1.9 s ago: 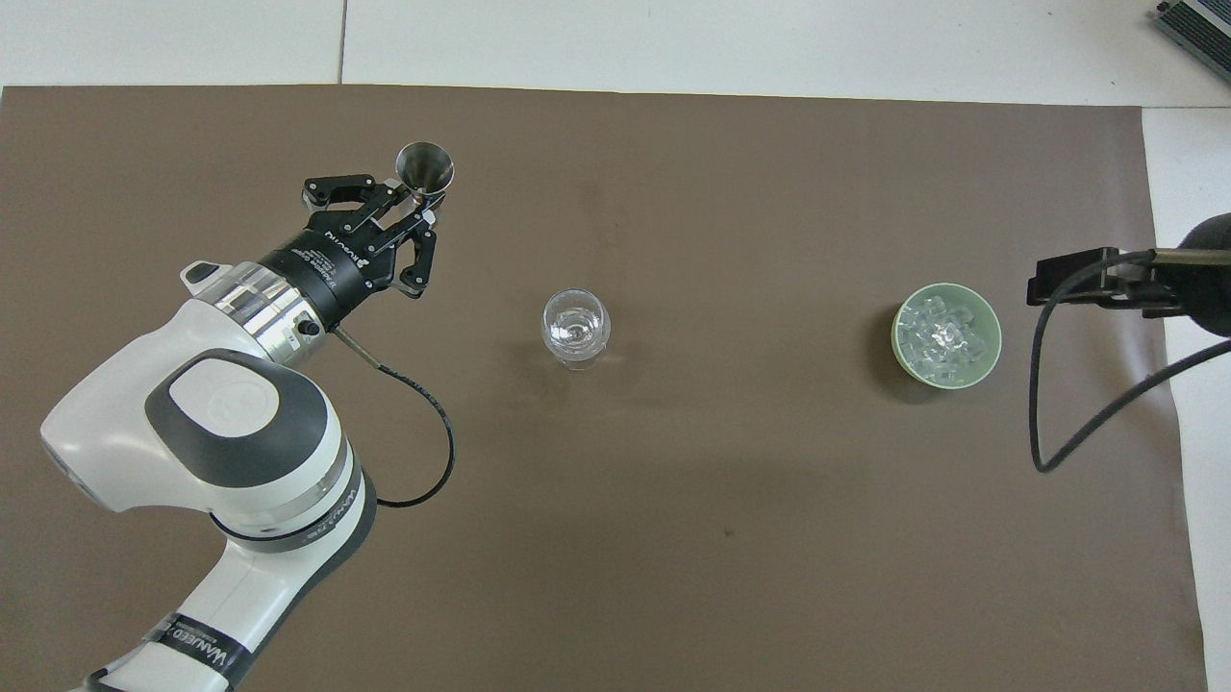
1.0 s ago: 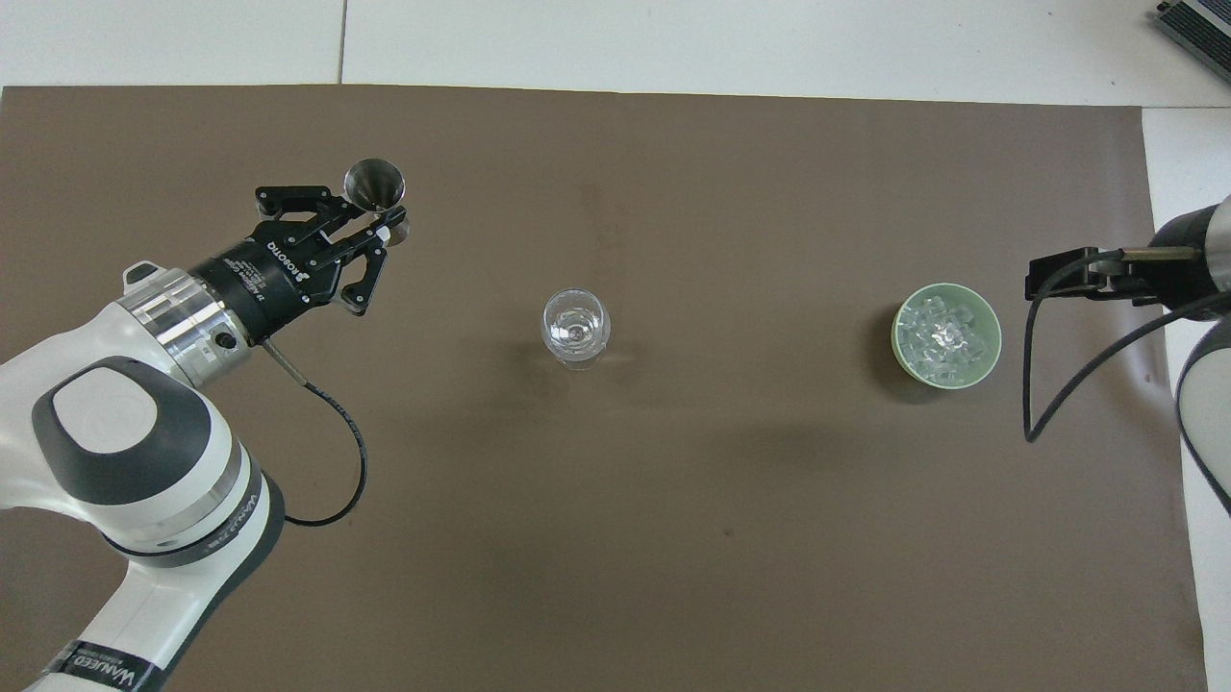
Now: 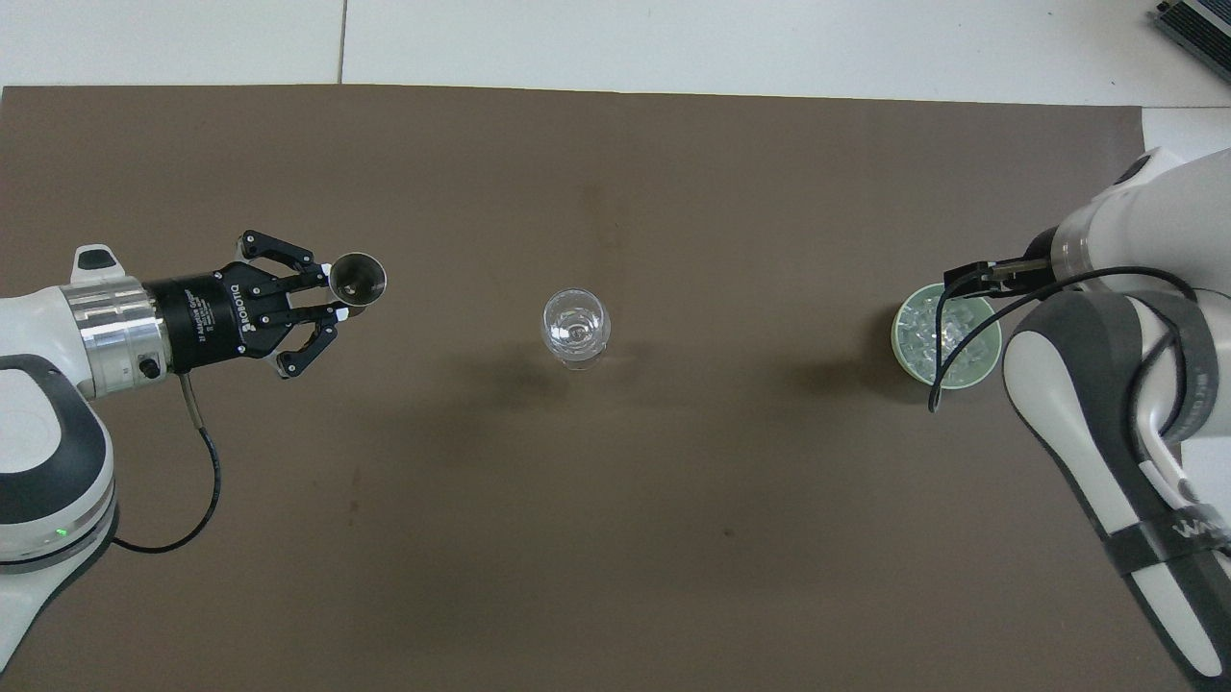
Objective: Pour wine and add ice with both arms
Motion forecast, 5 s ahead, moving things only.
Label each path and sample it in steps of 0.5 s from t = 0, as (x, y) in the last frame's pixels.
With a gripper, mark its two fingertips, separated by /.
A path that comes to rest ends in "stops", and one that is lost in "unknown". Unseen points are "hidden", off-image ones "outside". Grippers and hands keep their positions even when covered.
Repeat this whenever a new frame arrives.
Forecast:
steel jigger: (354, 284) (323, 331) (295, 367) (267, 388) (223, 443) (210, 456) (197, 439) (181, 388) (175, 326) (200, 317) (226, 329)
robot's left gripper: (349, 301)/(352, 320) (318, 333)/(316, 351) (286, 340)/(281, 356) (238, 352)/(228, 366) (236, 419)/(223, 431) (231, 440)/(218, 452) (216, 424)/(207, 440) (201, 379)/(199, 397) (193, 314)/(197, 331) (217, 310)/(224, 324) (242, 322)/(249, 335)
robot's right gripper: (1018, 294)/(940, 304) (989, 316)/(917, 326) (977, 325)/(914, 335) (978, 330)/(923, 339) (971, 330)/(918, 338) (959, 327)/(935, 331) (963, 290)/(936, 294) (859, 259)/(829, 261) (712, 274)/(683, 272) (629, 290)/(600, 286) (587, 307)/(559, 304)

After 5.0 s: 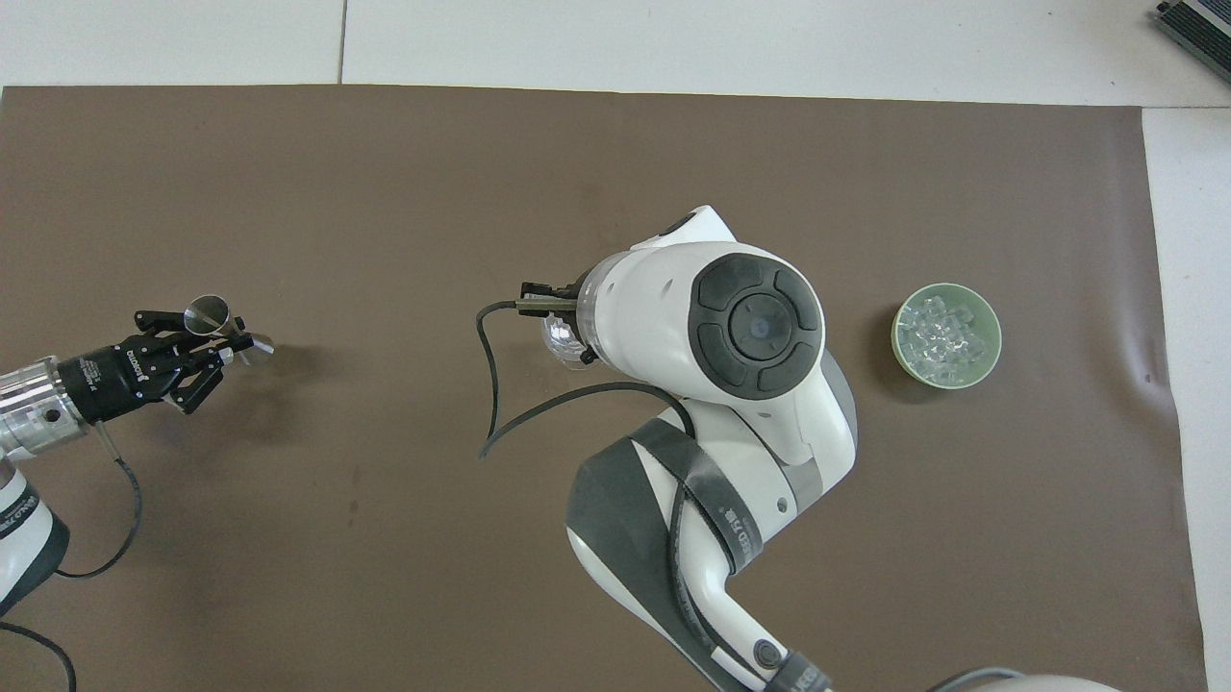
steel jigger: (225, 329) (246, 333) (248, 340) (243, 348) stops
robot's left gripper: (241, 322)/(248, 335) (260, 327)/(267, 340) (262, 332)/(268, 345) (261, 331)/(271, 349) (254, 325)/(271, 357) (223, 325)/(253, 385) (162, 339)/(182, 406) (125, 326)/(138, 398) (64, 307)/(58, 380) (13, 298)/outside outside
robot's right gripper: (587, 306)/(559, 303) (591, 308)/(559, 304) (607, 308)/(548, 301) (670, 303)/(586, 288) (841, 311)/(746, 290) (953, 330)/(850, 313) (997, 323)/(892, 313) (1080, 336)/(970, 327) (1136, 354)/(1020, 344) (1143, 354)/(1028, 344) (1123, 353)/(1007, 347)

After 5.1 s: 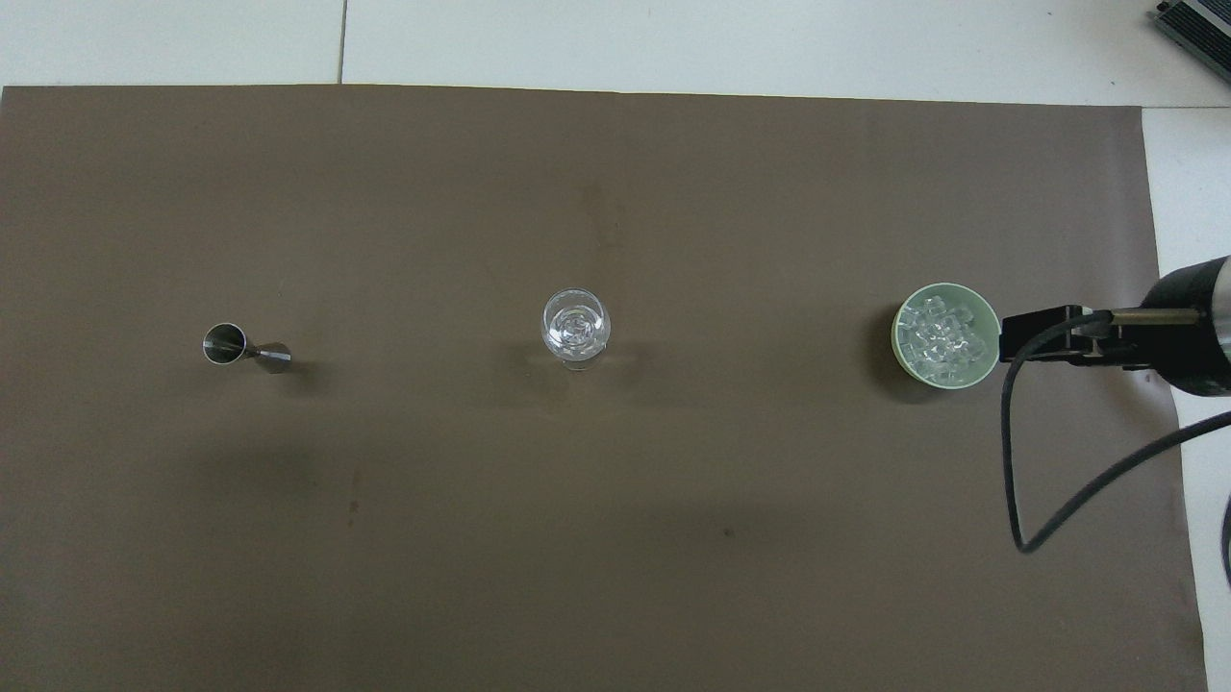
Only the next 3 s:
robot's left gripper: outside (18, 272)/outside (71, 295)/outside (101, 319)/outside (143, 355)/(33, 346) (148, 346)/(38, 342) (149, 345)/(39, 342)
robot's right gripper: (1124, 353)/(1009, 347) (1131, 356)/(1016, 348) (1131, 372)/(1019, 362) (1157, 367)/(1045, 354) stops

